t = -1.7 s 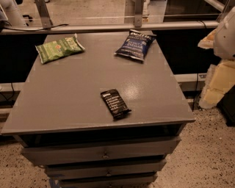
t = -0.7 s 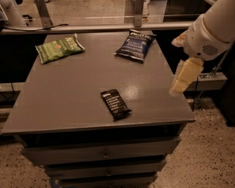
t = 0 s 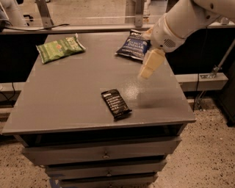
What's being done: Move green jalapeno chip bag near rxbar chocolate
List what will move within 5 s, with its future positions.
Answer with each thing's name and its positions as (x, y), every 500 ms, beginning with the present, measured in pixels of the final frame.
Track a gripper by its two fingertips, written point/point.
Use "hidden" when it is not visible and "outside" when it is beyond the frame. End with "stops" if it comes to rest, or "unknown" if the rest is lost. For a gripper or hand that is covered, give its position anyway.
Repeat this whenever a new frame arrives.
robot gripper: (141, 79)/(143, 36) (131, 76)/(134, 34) (122, 73)/(125, 33) (110, 67)/(115, 28) (95, 57)/(101, 20) (80, 48)/(90, 15) (71, 50)/(84, 20) (67, 55)/(81, 27) (69, 59)/(83, 33) (70, 57)/(81, 37) (71, 55)/(79, 41)

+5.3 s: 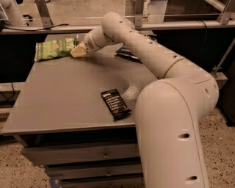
robot gripper: (72, 55)/(79, 41) (72, 54)/(78, 42) (73, 53)/(77, 44) (74, 51)/(77, 46) (75, 50)/(76, 47) (75, 50)/(76, 47) (75, 50)/(76, 47) (75, 50)/(76, 47) (75, 50)/(76, 47) (73, 54)/(79, 43) (70, 61)/(85, 36)

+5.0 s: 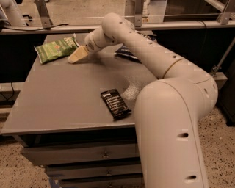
green jalapeno chip bag: (58, 50) (58, 50) (58, 50) (58, 50) (57, 49) (56, 50) (54, 52) (52, 57) (54, 64) (66, 72) (79, 78)
robot gripper: (70, 61)/(85, 36) (66, 56)/(82, 32) (61, 52)/(79, 29) (61, 53)/(78, 32) (65, 50)/(75, 38) (69, 48)/(72, 44) (70, 47)/(72, 45) (68, 49)/(69, 47) (70, 53)/(71, 50) (82, 58)/(82, 55) (95, 62)/(94, 58)

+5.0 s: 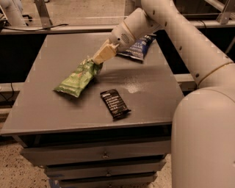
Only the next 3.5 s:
green jalapeno chip bag: (79, 78) (84, 85) (86, 88) stops
robot gripper: (95, 62)/(94, 58) (102, 69)/(101, 66) (105, 75)/(104, 72) (106, 77)/(105, 70) (107, 80)/(105, 69) (116, 81)/(114, 57) (131, 73)/(132, 42) (148, 67)/(153, 29)

